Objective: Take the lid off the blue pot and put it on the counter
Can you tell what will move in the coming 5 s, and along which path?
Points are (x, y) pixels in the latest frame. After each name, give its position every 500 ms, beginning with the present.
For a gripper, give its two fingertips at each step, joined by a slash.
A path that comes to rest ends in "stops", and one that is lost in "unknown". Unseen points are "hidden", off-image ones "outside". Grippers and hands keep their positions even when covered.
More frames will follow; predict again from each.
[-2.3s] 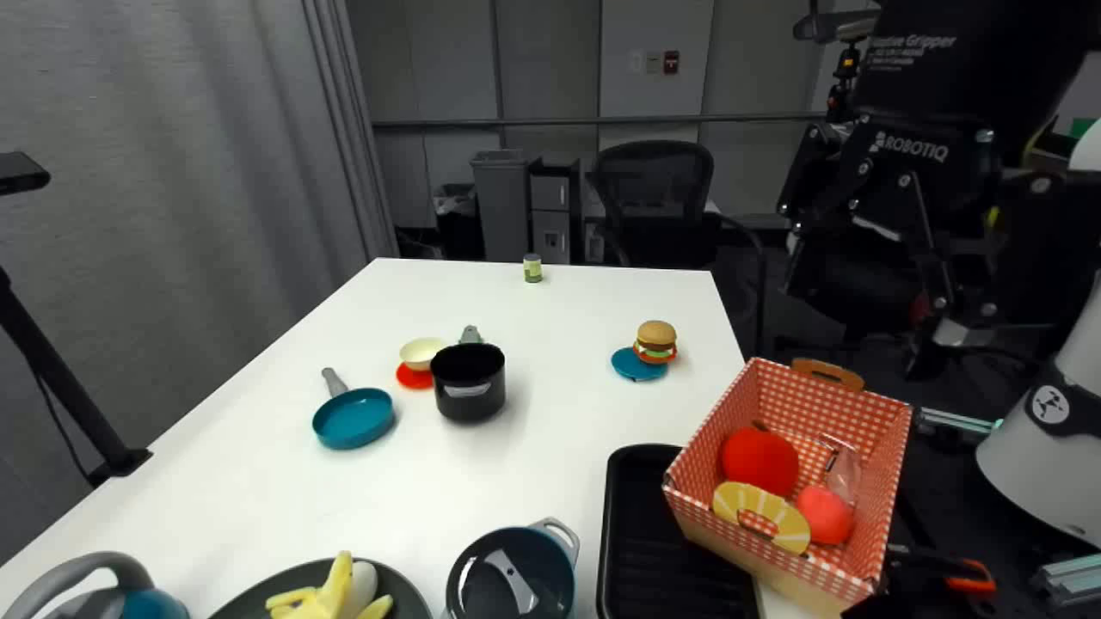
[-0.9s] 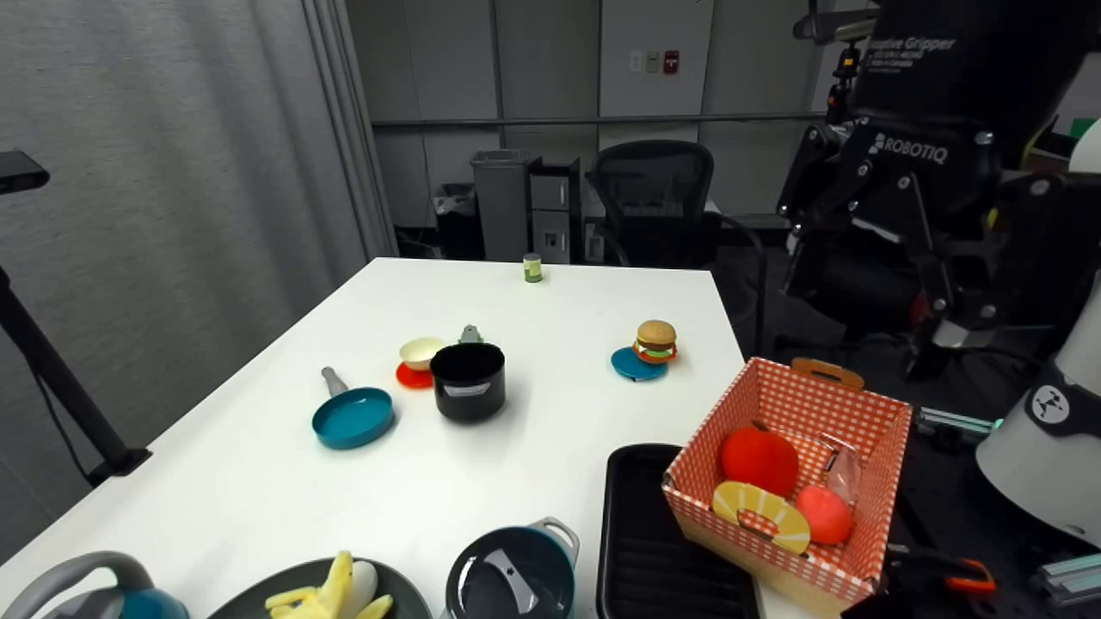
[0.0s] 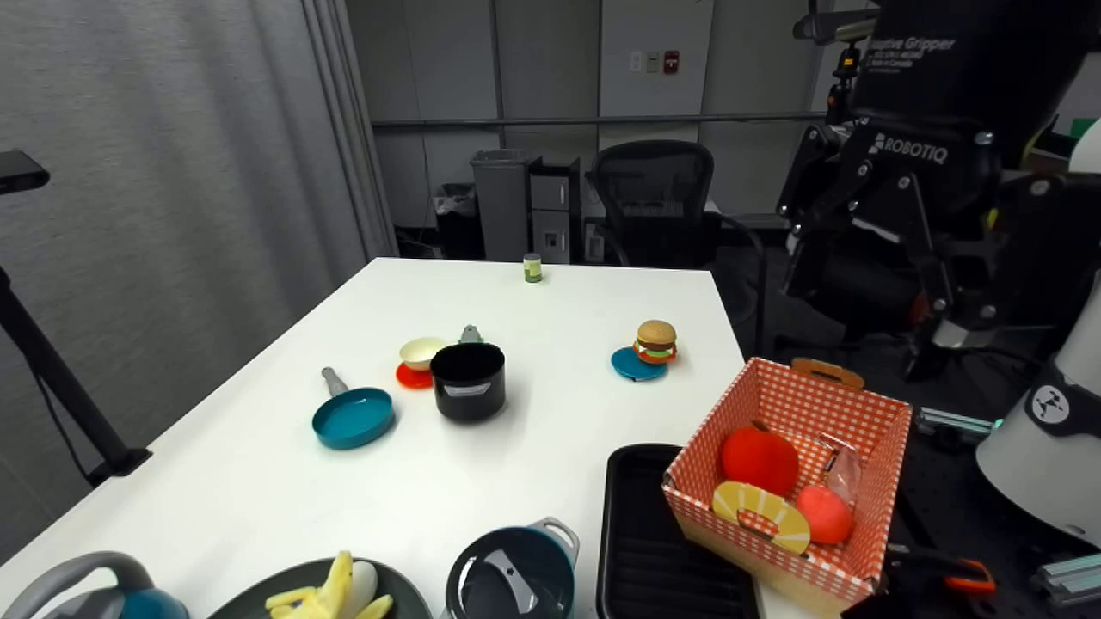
black robot gripper: (917, 377)/(791, 301) (917, 377)/(791, 301) (917, 377)/(791, 301) (917, 377)/(791, 301) (910, 381)/(787, 303) (876, 394)/(769, 309) (786, 414)/(724, 325) (673, 446)/(653, 351) (565, 463)/(589, 369) (489, 484)/(559, 395) (460, 490)/(551, 412)

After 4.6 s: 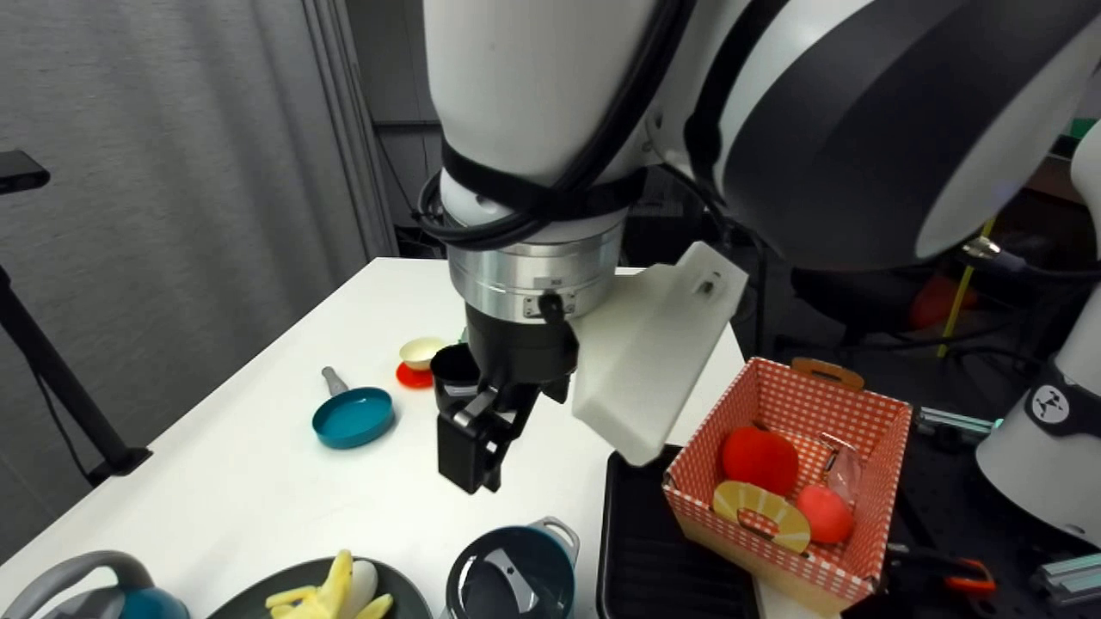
black robot gripper: (475, 488)/(554, 401) (456, 490)/(550, 415) (437, 492)/(546, 429) (422, 503)/(545, 450) (417, 529)/(548, 479) (419, 544)/(551, 492) (421, 545)/(552, 493) (425, 545)/(555, 493) (437, 546)/(565, 491) (471, 543)/(592, 485) (467, 544)/(589, 485)

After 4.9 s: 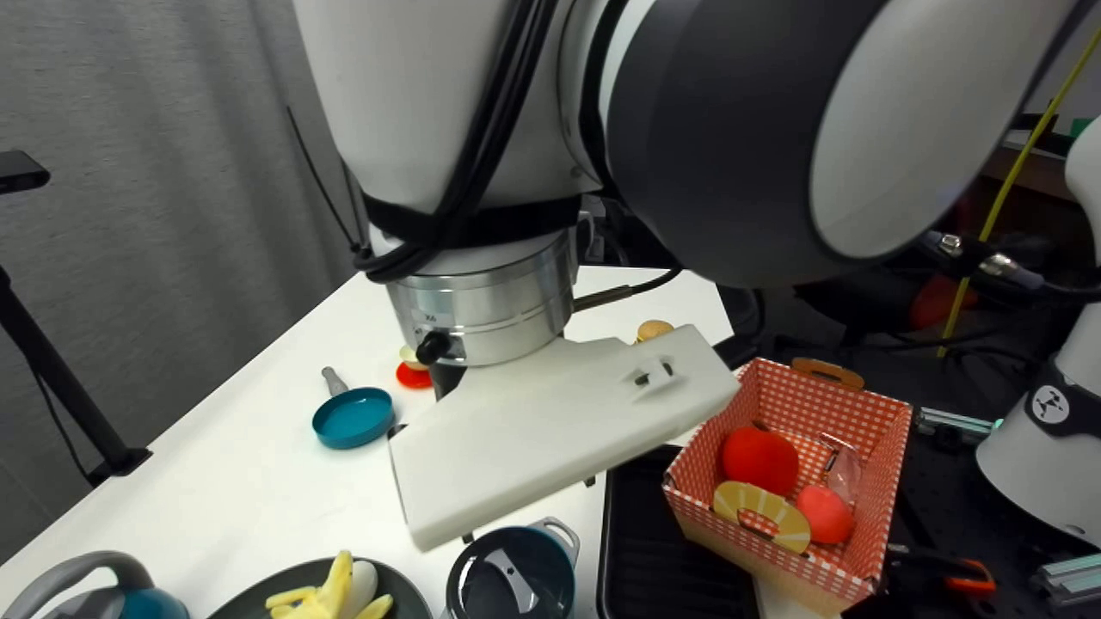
glass pot lid with gray handle: (509, 581) (509, 581) (509, 581) (505, 583) (498, 586) (503, 585) (509, 583) (514, 580) (514, 579) (504, 576) (500, 555)
black robot gripper: (468, 543)/(590, 485) (463, 545)/(585, 486) (474, 562)/(584, 506) (477, 580)/(578, 525) (461, 591)/(560, 537) (441, 587)/(544, 536) (452, 595)/(550, 545) (476, 588)/(538, 555) (498, 573)/(520, 561) (496, 564)/(512, 557) (491, 538)/(510, 530)

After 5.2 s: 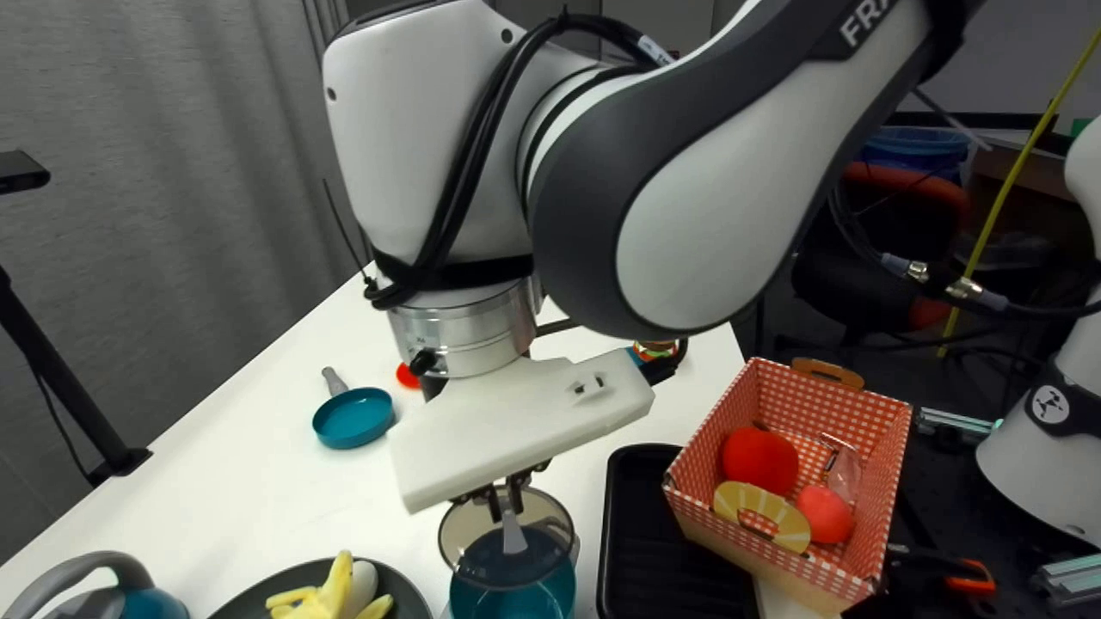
glass pot lid with gray handle: (506, 536) (576, 478) (637, 452) (645, 444) (624, 444) (604, 448) (591, 451) (584, 451) (579, 450) (557, 459) (429, 502)
red checkered basket: (788, 480) (788, 480) (788, 480) (791, 480) (776, 475) (756, 480) (747, 484) (748, 487) (753, 489) stops
red plush tomato: (759, 461) (759, 461) (759, 461) (762, 459) (743, 467) (712, 480) (700, 487) (701, 487) (704, 484) (733, 479) (771, 473)
yellow toy pineapple slice: (760, 516) (760, 516) (760, 516) (741, 508) (696, 506) (676, 514) (673, 520) (679, 518) (687, 514) (705, 511) (707, 511)
pink toy fruit: (822, 514) (822, 514) (822, 514) (822, 514) (797, 513) (773, 521) (768, 525) (768, 528) (770, 530) (778, 535) (778, 535)
small clear plastic bottle: (840, 475) (840, 475) (840, 475) (849, 479) (836, 484) (815, 492) (805, 495) (803, 499) (803, 503) stops
black robot gripper: (497, 519)/(518, 511) (568, 465)/(587, 458) (627, 442)/(644, 435) (633, 434)/(650, 427) (614, 436)/(629, 428) (593, 441)/(608, 432) (579, 444)/(595, 436) (573, 444)/(588, 436) (568, 443)/(584, 434) (554, 444)/(586, 421) (535, 451)/(605, 400)

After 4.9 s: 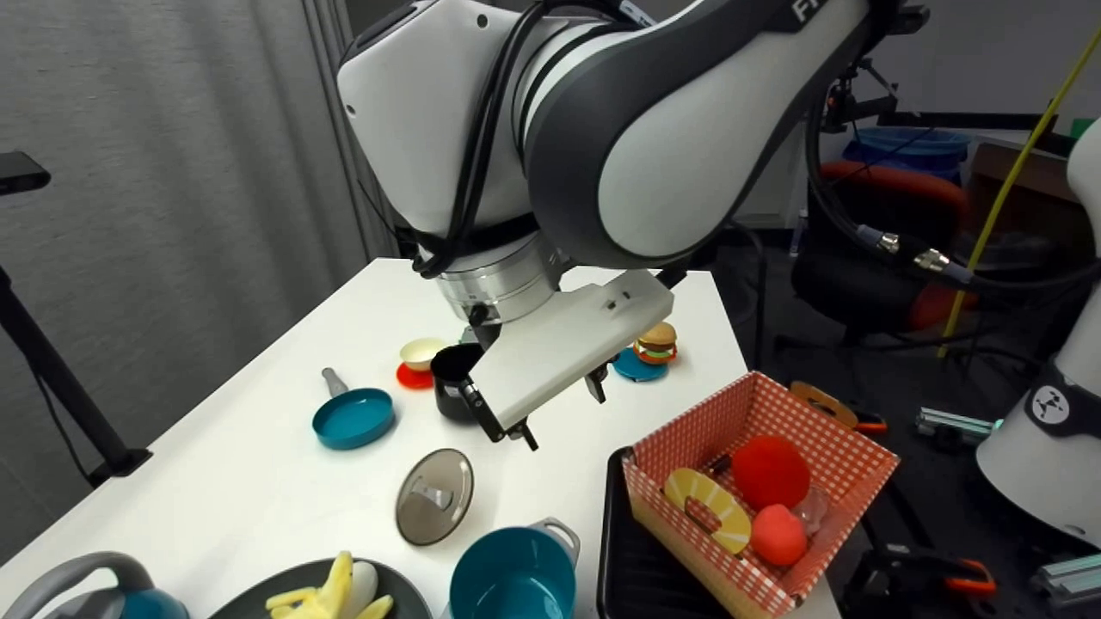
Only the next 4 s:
glass pot lid with gray handle: (433, 497) (417, 515) stops
black robot gripper: (535, 449)/(602, 401) (537, 457)/(613, 399) (562, 506)/(635, 428) (613, 516)/(665, 426) (673, 496)/(712, 397) (740, 472)/(754, 371) (801, 450)/(787, 354) (841, 437)/(811, 344) (882, 423)/(835, 334)

